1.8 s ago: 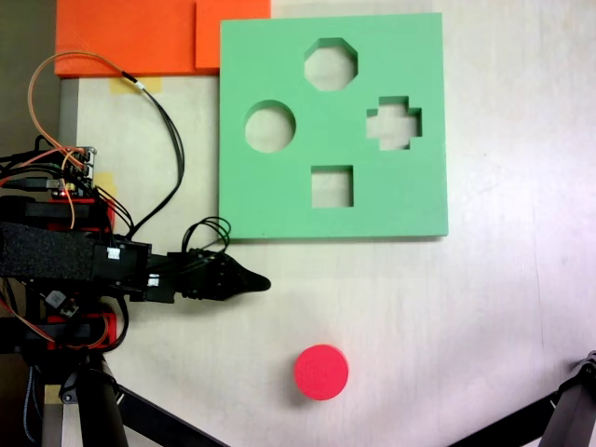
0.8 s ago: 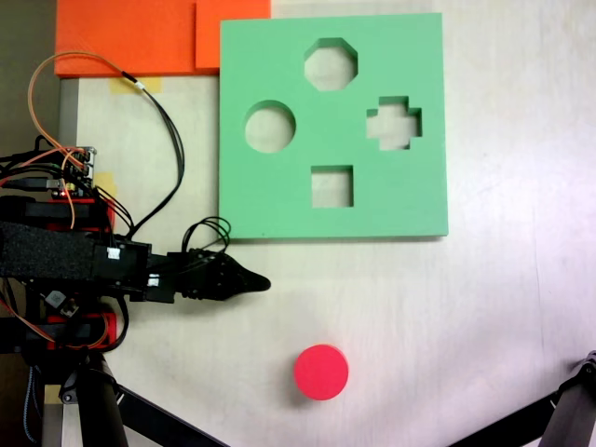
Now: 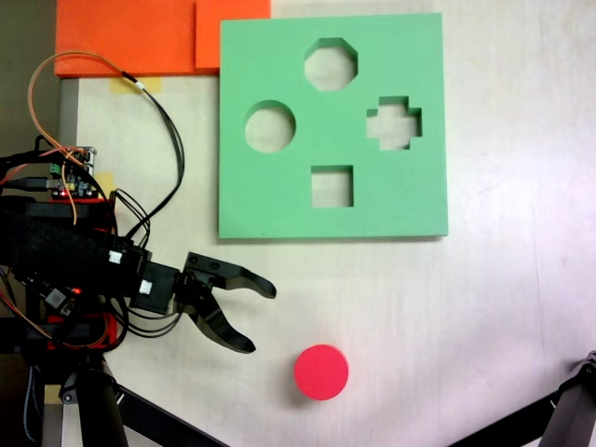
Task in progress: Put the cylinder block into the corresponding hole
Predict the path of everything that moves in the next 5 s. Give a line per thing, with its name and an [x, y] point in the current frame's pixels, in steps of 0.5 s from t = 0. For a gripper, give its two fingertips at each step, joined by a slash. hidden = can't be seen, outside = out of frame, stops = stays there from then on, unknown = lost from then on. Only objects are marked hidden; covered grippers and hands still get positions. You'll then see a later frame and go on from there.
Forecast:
red cylinder block: [321, 372] [321, 372] [321, 372] [321, 372] [331, 372] [336, 364] [313, 298] [284, 218] [257, 152] [255, 132] [260, 115]
gripper: [269, 334]/[267, 302] [290, 361]/[277, 298] [313, 377]/[310, 310] [325, 402]/[331, 334] [337, 406]/[344, 342] [350, 388]/[353, 347] [335, 379]/[338, 339] [304, 271]/[316, 234] [270, 157]/[259, 133] [273, 132]/[250, 122] [286, 115]/[260, 109]

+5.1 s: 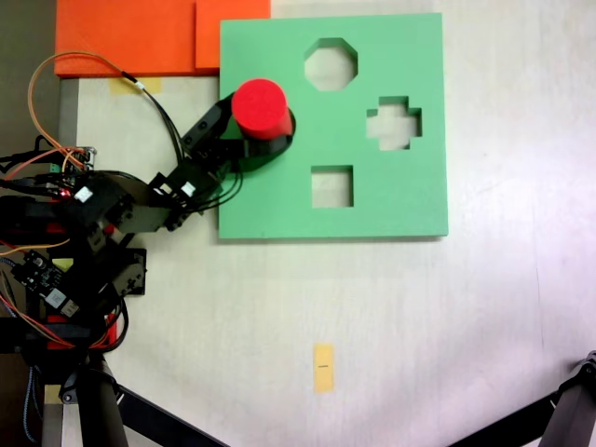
red cylinder block: [262, 111] [264, 110] [270, 108] [269, 116] [268, 121] stops
gripper: [286, 110]/[258, 106] [289, 111]/[260, 109] [295, 110]/[266, 108] [292, 122]/[261, 121] [293, 138]/[254, 135] [257, 144]/[228, 136] [313, 224]/[296, 214] [283, 281]/[254, 281] [268, 283]/[233, 280] stops

